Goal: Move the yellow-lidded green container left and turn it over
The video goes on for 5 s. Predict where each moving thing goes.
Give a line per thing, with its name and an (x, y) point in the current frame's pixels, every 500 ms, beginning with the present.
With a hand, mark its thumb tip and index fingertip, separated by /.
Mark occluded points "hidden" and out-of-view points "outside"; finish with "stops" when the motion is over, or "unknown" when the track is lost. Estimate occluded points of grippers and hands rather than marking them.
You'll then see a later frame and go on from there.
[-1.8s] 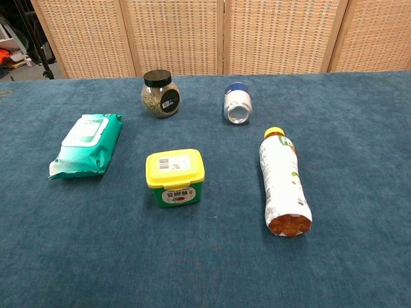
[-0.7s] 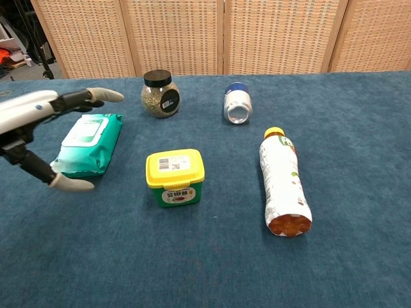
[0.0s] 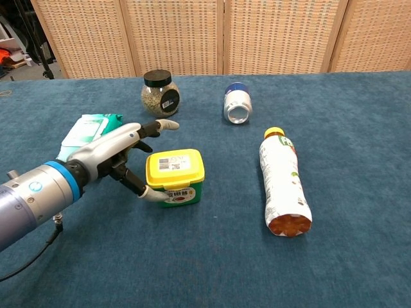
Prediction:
green container with yellow lid: (175, 177) (179, 171) (139, 143) (62, 168) (1, 191) (2, 205) (1, 217) (1, 217) (1, 217) (2, 211) (8, 186)
five-fingered robot hand: (168, 197)/(178, 126) (181, 189)/(191, 145) (137, 161)/(157, 114) (61, 186)/(71, 142) (0, 210)/(5, 163) (0, 221)/(15, 153) outside outside (0, 234)/(21, 173) (0, 223)/(11, 178) (0, 195)/(17, 156)

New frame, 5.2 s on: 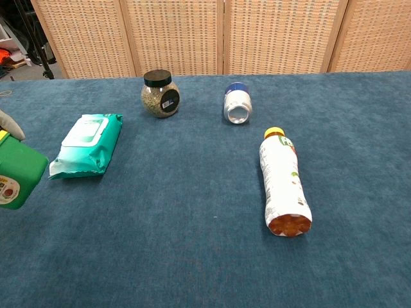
green container with yellow lid: (12, 171) (19, 186) (15, 206) (14, 210) (14, 210) (14, 210) (16, 210) (21, 203) (30, 176) (22, 190) (31, 209)
five-fingered robot hand: (0, 178)/(24, 139) (4, 198)/(31, 154) (1, 217)/(35, 145) (0, 232)/(46, 146) (3, 238)/(61, 159) (16, 238)/(66, 166) (21, 232)/(56, 180) (29, 219)/(50, 179) (33, 186)/(50, 143) (13, 197)/(35, 155) (31, 215)/(48, 176)

